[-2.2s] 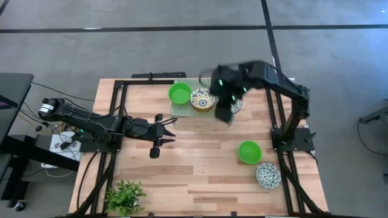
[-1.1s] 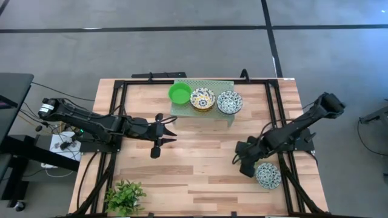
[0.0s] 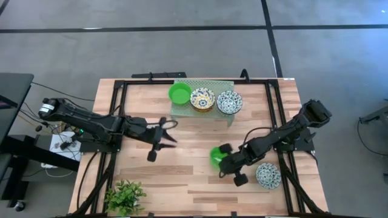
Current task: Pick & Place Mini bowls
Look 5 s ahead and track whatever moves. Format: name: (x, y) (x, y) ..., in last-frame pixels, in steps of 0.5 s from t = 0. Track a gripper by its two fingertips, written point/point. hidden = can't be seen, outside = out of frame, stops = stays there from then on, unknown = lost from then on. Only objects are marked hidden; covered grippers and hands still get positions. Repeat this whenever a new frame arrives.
green plastic bowl: (221, 157) (206, 153) (198, 152) (196, 151) (193, 151) (192, 146) (189, 151) (185, 127) (180, 104) (177, 86) (178, 87)
robot's left gripper: (178, 142)/(177, 146) (185, 151)/(182, 157) (191, 153)/(188, 159) (191, 155)/(188, 159) (189, 156)/(187, 158) (188, 157)/(188, 157) (185, 163)/(185, 163) (175, 132)/(175, 132) (175, 98)/(175, 98) (180, 97)/(180, 97) (180, 97)/(180, 98)
robot's right gripper: (225, 171)/(225, 170) (213, 163)/(213, 163) (206, 161)/(206, 161) (205, 159)/(204, 159) (203, 159)/(201, 158) (201, 159)/(197, 155) (205, 157)/(202, 149) (227, 152)/(226, 147) (233, 140)/(233, 139) stops

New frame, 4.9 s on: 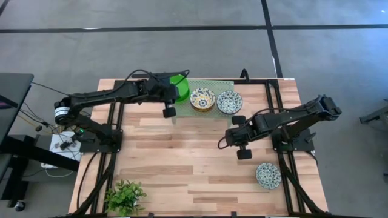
blue and white patterned bowl: (269, 176) (269, 176) (269, 176) (269, 176) (269, 176) (269, 176) (269, 176) (267, 177) (256, 175) (233, 159) (233, 122)
robot's left gripper: (180, 97)/(180, 97) (180, 96)/(181, 99) (182, 104)/(182, 110) (174, 121)/(174, 125) (172, 130)/(171, 133) (172, 128)/(172, 130) stops
robot's right gripper: (234, 141)/(234, 141) (233, 141)/(233, 141) (234, 148)/(234, 147) (254, 155)/(254, 155) (263, 160)/(263, 160) (265, 164)/(266, 161) (268, 168)/(269, 161) (269, 167)/(270, 163) (264, 170)/(264, 169) (237, 153)/(238, 153) (241, 118)/(242, 118)

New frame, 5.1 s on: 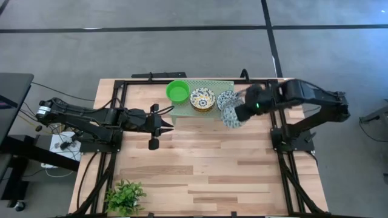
blue and white patterned bowl: (234, 114) (237, 100) (236, 99) (233, 101) stops
robot's left gripper: (174, 127)/(174, 129) (174, 127)/(174, 129) (174, 127)/(174, 129) (174, 127)/(174, 129) (174, 126)/(174, 129) (175, 126)/(175, 128) (175, 126)/(175, 128) (170, 122)/(170, 124) (146, 114)/(147, 116) (139, 119)/(139, 121) (141, 121)/(141, 124)
robot's right gripper: (243, 110)/(243, 110) (246, 97)/(247, 97) (245, 98)/(245, 98) (241, 99)/(241, 99) (240, 97)/(241, 97) (240, 95)/(241, 94) (238, 94)/(241, 93) (238, 98)/(239, 95) (240, 119)/(240, 115) (246, 128)/(246, 124) (249, 129)/(248, 125)

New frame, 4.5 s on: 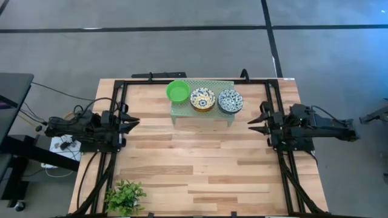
robot's left gripper: (140, 119)/(140, 122) (142, 122)/(142, 124) (144, 123)/(144, 125) (150, 127)/(149, 129) (152, 129)/(152, 131) (154, 130)/(154, 132) (154, 130)/(154, 132) (154, 130)/(154, 132) (153, 129)/(153, 131) (151, 131)/(151, 133) (151, 134)/(151, 136)

